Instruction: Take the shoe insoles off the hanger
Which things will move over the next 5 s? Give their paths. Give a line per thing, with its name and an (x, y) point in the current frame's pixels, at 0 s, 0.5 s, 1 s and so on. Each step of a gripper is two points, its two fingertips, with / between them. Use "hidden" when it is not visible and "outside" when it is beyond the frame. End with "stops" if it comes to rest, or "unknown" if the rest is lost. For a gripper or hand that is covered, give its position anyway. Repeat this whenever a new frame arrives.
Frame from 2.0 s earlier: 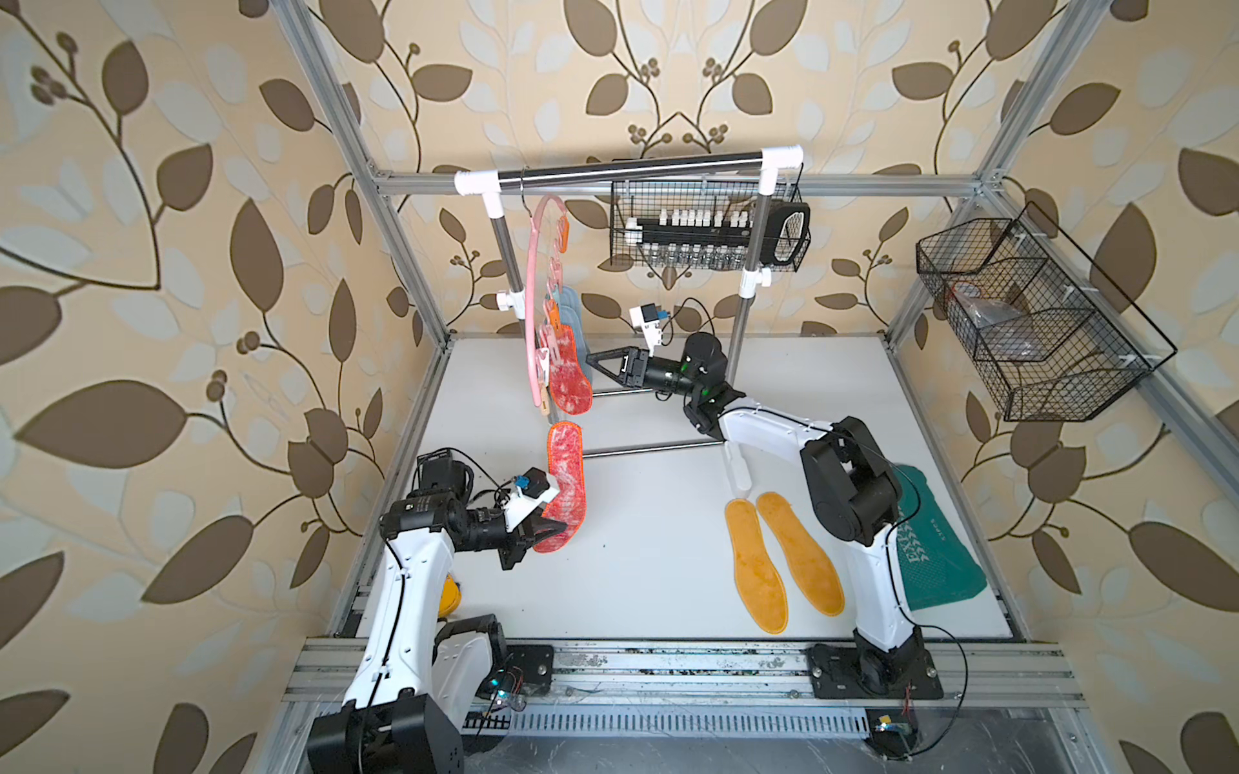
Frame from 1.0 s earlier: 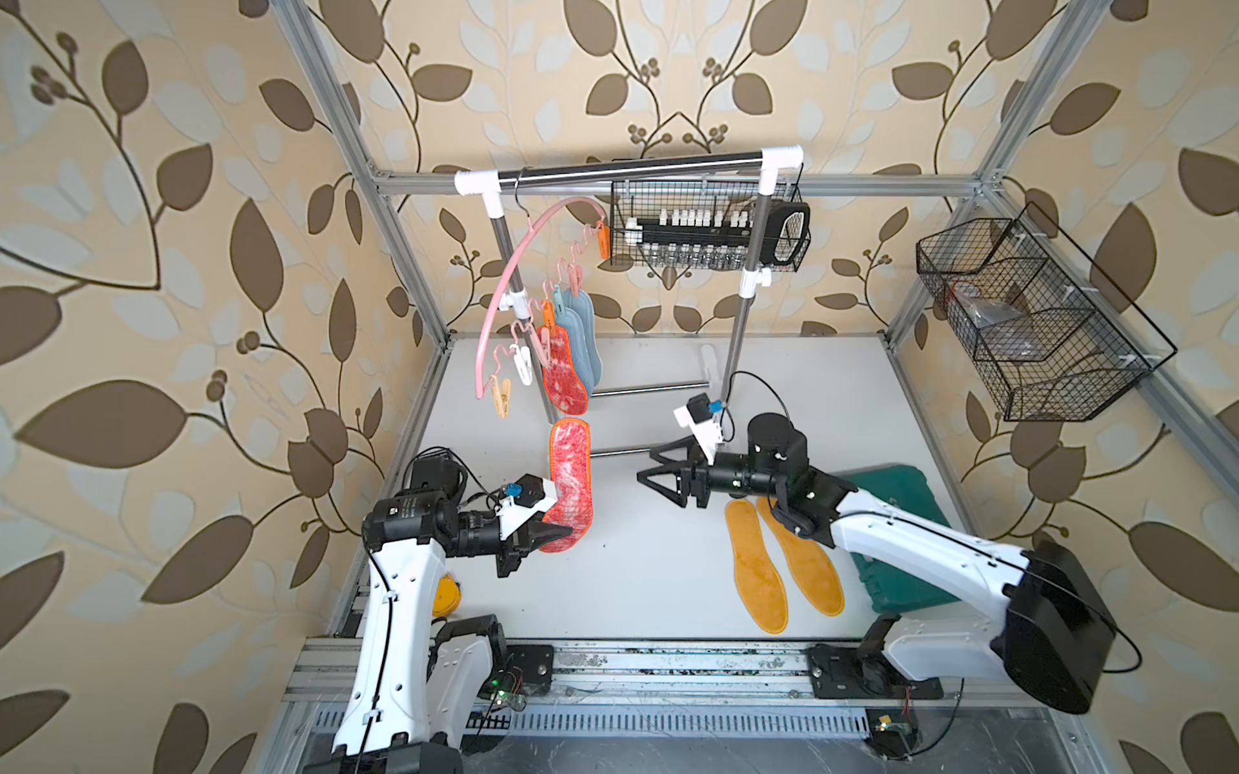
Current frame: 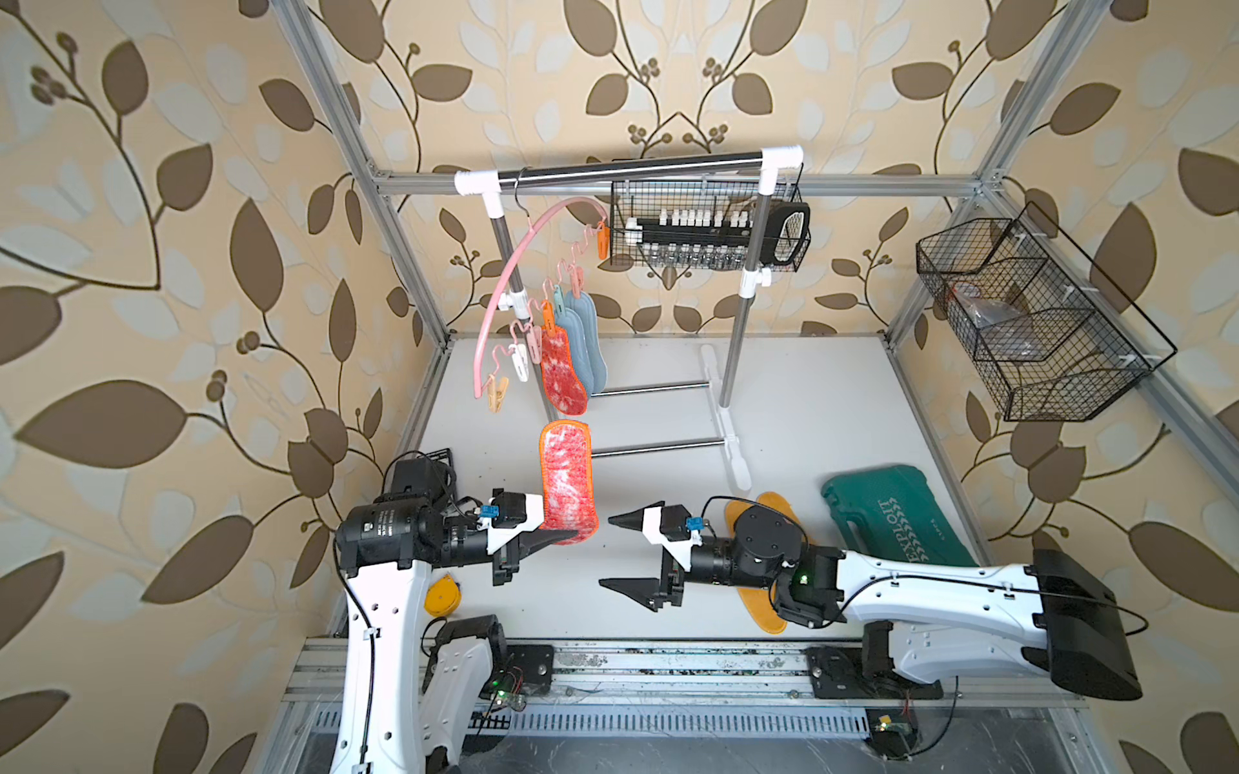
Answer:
red patterned insole: (567, 484) (568, 491) (569, 497) (566, 486) (584, 501) (631, 529) (678, 551) (696, 550) (702, 555) stops
robot's left gripper: (575, 526)/(575, 530) (576, 533)/(576, 536) (576, 532)/(576, 536) (575, 524)/(575, 527) (569, 516)/(578, 568) (551, 503)/(569, 544) (533, 488)/(560, 521) (527, 483)/(556, 514) (525, 492)/(555, 524) (527, 498)/(554, 528) (528, 502)/(555, 532)
robot's right gripper: (601, 581)/(609, 524) (556, 553)/(567, 491) (546, 551)/(549, 516) (553, 511)/(553, 508) (561, 517)/(562, 515) (624, 552)/(625, 550) (678, 560)/(679, 560) (686, 550)/(699, 546) (699, 561)/(717, 556) (712, 567)/(720, 565) (711, 569)/(726, 564)

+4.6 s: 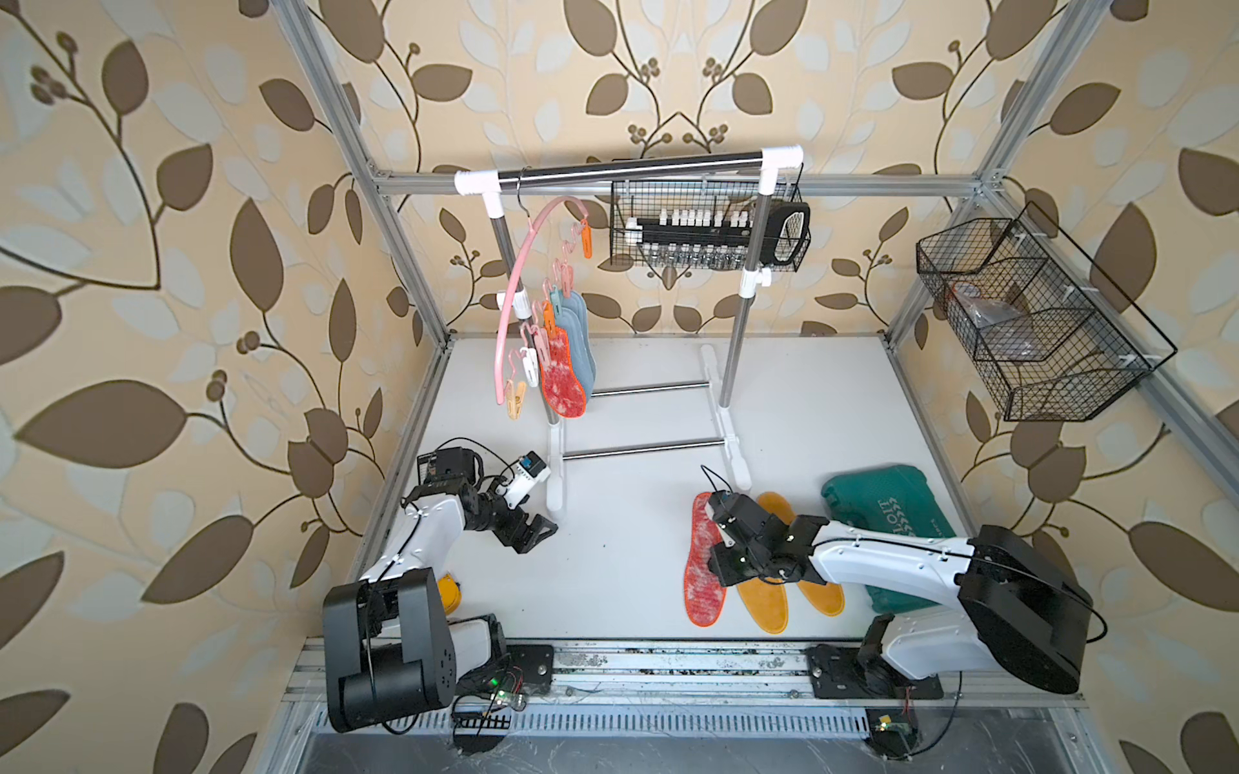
robot's right gripper: (712, 569)/(721, 566) (716, 569)/(732, 564) (727, 571)/(743, 566) (717, 533)/(750, 522) (717, 510)/(761, 489) (739, 500)/(789, 487) (743, 468)/(796, 460) (673, 458)/(714, 425) (601, 460)/(623, 411) (568, 430)/(592, 387) (557, 414)/(576, 384)

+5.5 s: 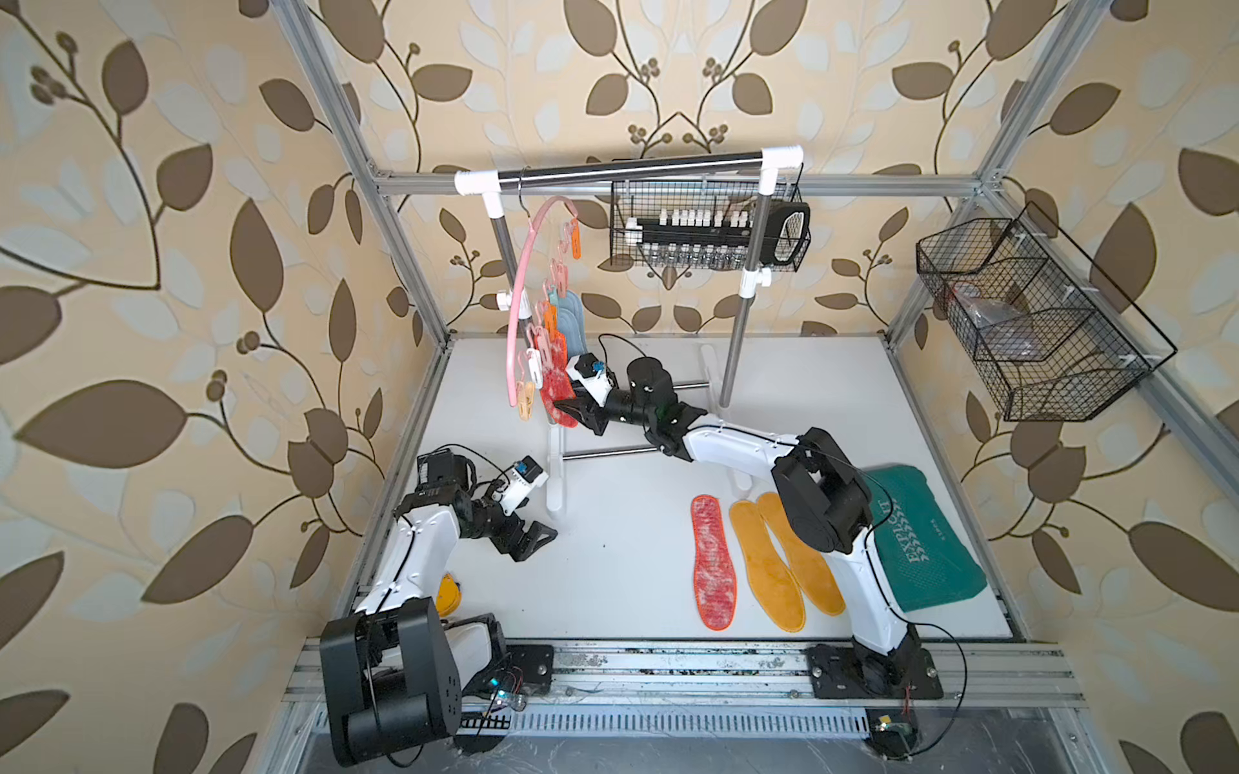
red patterned insole: (558, 379) (569, 380) (594, 374) (616, 378) (632, 389) (638, 400) (637, 413) (636, 423) stops
light blue insole: (569, 352) (574, 353) (594, 349) (612, 347) (612, 359) (612, 374) stops
light blue insole: (573, 342) (578, 342) (599, 338) (616, 336) (615, 346) (617, 359) stops
pink clip hanger: (540, 290) (550, 298) (580, 297) (596, 294) (599, 300) (609, 304) (609, 307) (610, 307) (602, 307) (591, 308) (591, 308)
robot's left gripper: (527, 503)/(554, 535) (527, 501)/(554, 534) (528, 500)/(555, 534) (529, 498)/(556, 532) (539, 490)/(563, 528) (563, 457)/(578, 503) (604, 448)/(603, 493) (635, 455)/(628, 494) (644, 467)/(642, 482) (642, 476)/(642, 478) (641, 479)/(641, 481)
robot's right gripper: (555, 403)/(562, 389) (568, 399)/(569, 397) (590, 386)/(591, 385) (610, 387)/(611, 385) (629, 411)/(629, 410) (638, 423)/(639, 422) (640, 447)/(641, 445) (642, 451)/(643, 449) (639, 449)/(641, 446) (628, 450)/(636, 437) (632, 393)/(646, 375)

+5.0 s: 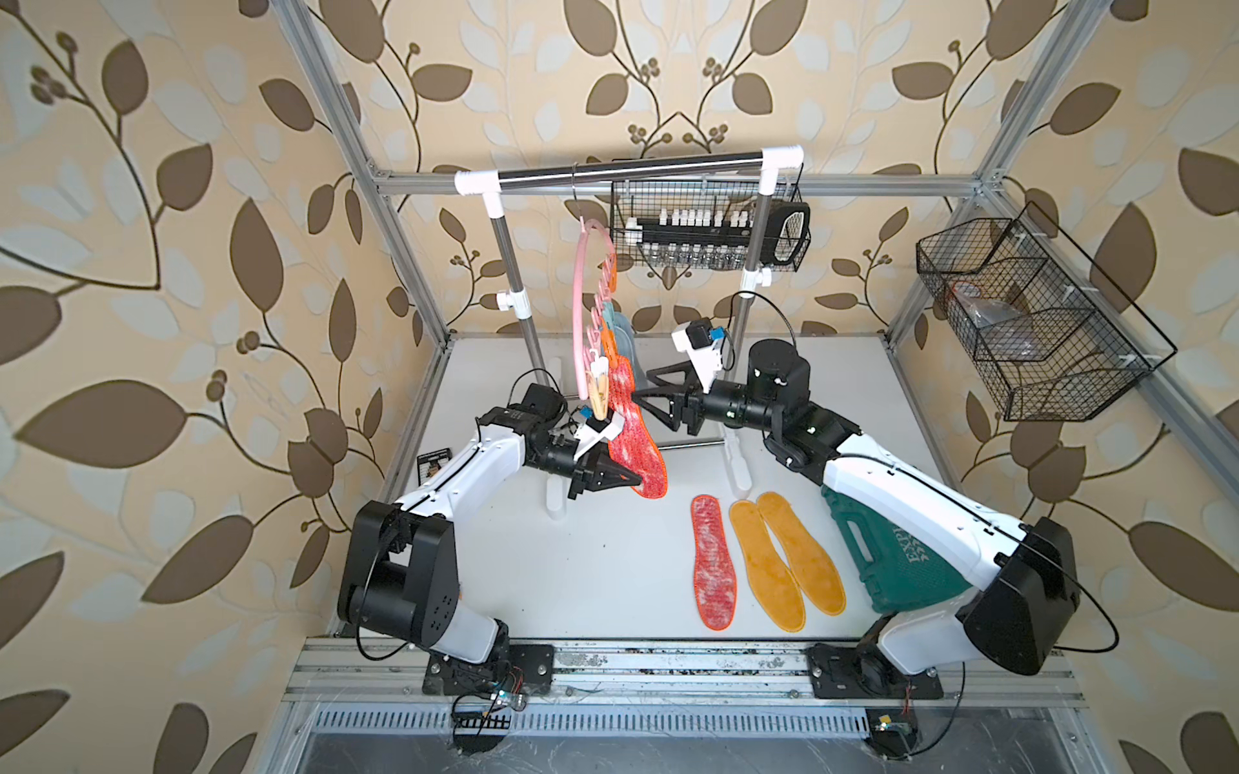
red patterned insole: (633, 432) (633, 432) (633, 430) (638, 442) (648, 464) (655, 476) (658, 486) (658, 486) (659, 490) (660, 495) (662, 520)
light blue insole: (618, 377) (618, 377) (615, 376) (609, 375) (591, 373) (584, 371) (600, 376) (582, 371) (577, 370) (577, 371) (587, 373)
light blue insole: (621, 364) (621, 364) (619, 363) (613, 363) (600, 362) (597, 360) (611, 361) (595, 360) stops
pink clip hanger: (591, 308) (591, 308) (592, 308) (590, 306) (573, 301) (558, 298) stops
robot's left gripper: (641, 479)/(641, 481) (642, 478)/(641, 481) (642, 478)/(641, 480) (639, 486)/(639, 488) (640, 506)/(640, 509) (644, 522)/(644, 524) (646, 529)/(645, 531) (647, 529)/(646, 532) (645, 531)/(644, 533) (644, 535)/(643, 538) (648, 518)/(641, 545)
robot's right gripper: (633, 396)/(646, 378) (608, 349)/(620, 340) (600, 339)/(606, 337) (604, 334)/(610, 332) (620, 350)/(631, 346) (662, 414)/(678, 395) (678, 468)/(693, 443) (660, 490)/(670, 469) (654, 486)/(660, 472) (653, 481)/(653, 480) (659, 500)/(660, 499)

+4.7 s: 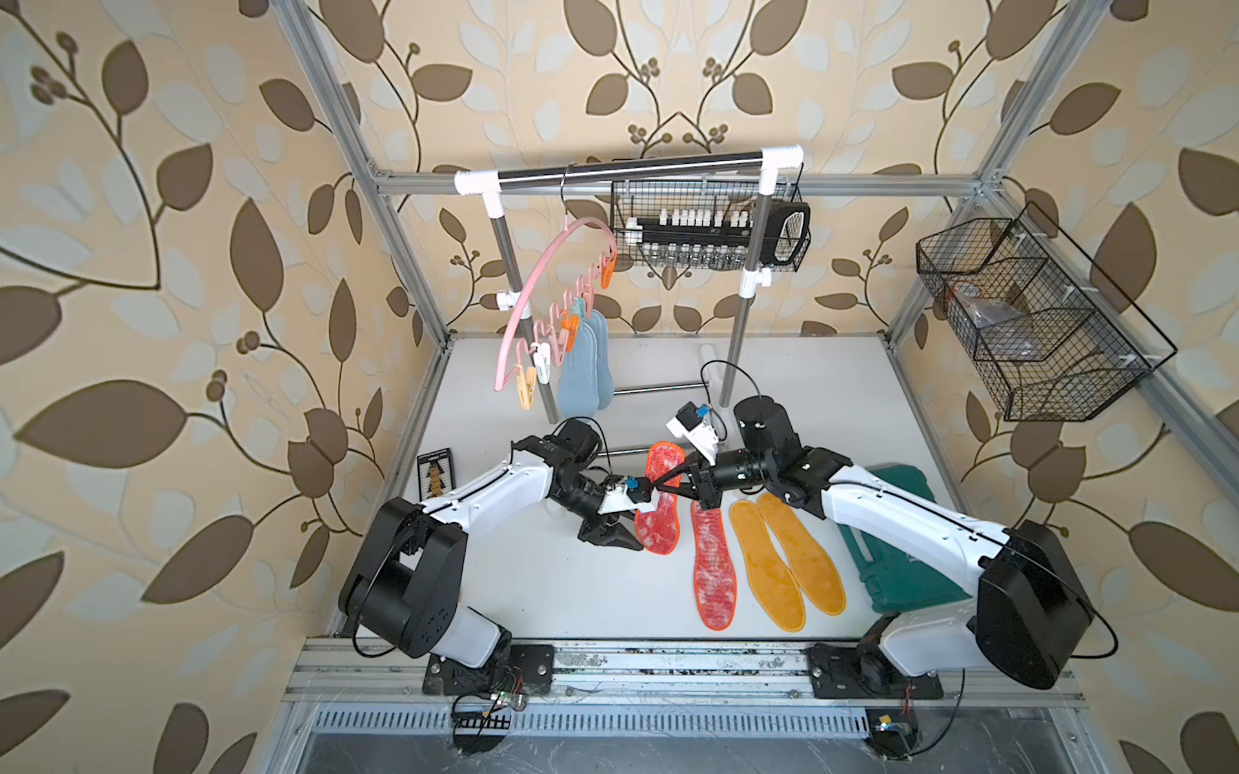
red patterned insole: (660, 497) (663, 535) (667, 556) stops
robot's left gripper: (647, 523)/(641, 548) (643, 511)/(637, 538) (631, 499)/(628, 525) (629, 497)/(627, 522) (627, 495)/(625, 520) (626, 494)/(625, 518) (621, 492)/(620, 517) (600, 505)/(603, 531) (550, 508)/(564, 537) (499, 476)/(536, 498) (486, 468)/(527, 485)
robot's right gripper: (656, 485)/(656, 484) (660, 512)/(660, 511) (664, 530)/(665, 529) (669, 535)/(672, 532) (665, 528)/(673, 521) (670, 518)/(685, 507) (678, 507)/(710, 479) (712, 487)/(752, 455) (714, 489)/(755, 464) (723, 488)/(767, 470) (657, 477)/(688, 445)

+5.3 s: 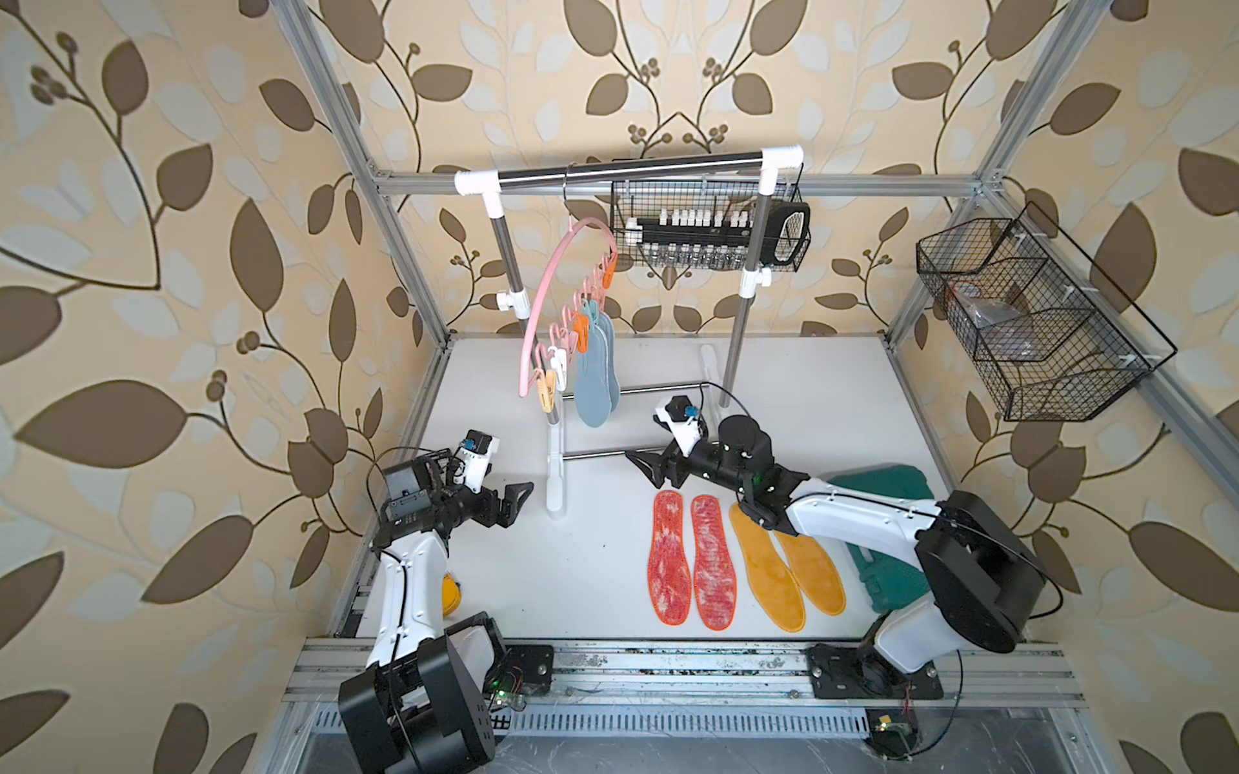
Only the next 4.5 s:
light blue insole: (592, 373) (586, 372) (583, 372) (584, 373) (598, 376) (620, 381) (644, 391) (664, 402) (660, 406) (652, 408)
light blue insole: (602, 362) (597, 361) (595, 360) (596, 360) (606, 358) (621, 354) (637, 352) (658, 359) stops
pink clip hanger: (565, 300) (562, 299) (560, 298) (560, 298) (573, 301) (601, 300) (646, 290) (692, 289) stops
robot's left gripper: (490, 467)/(530, 486) (492, 467)/(531, 487) (493, 469)/(532, 489) (494, 470)/(533, 490) (497, 472)/(535, 492) (499, 473)/(536, 494) (504, 470)/(538, 493) (548, 431)/(571, 470) (603, 430)/(611, 466) (624, 440)/(627, 472)
robot's right gripper: (627, 453)/(653, 421) (585, 421)/(612, 389) (573, 418)/(591, 393) (564, 405)/(586, 380) (585, 391)/(587, 390) (614, 398)/(616, 397) (634, 405)/(636, 403) (653, 421)/(656, 419) (646, 425)/(648, 423) (638, 424)/(640, 422)

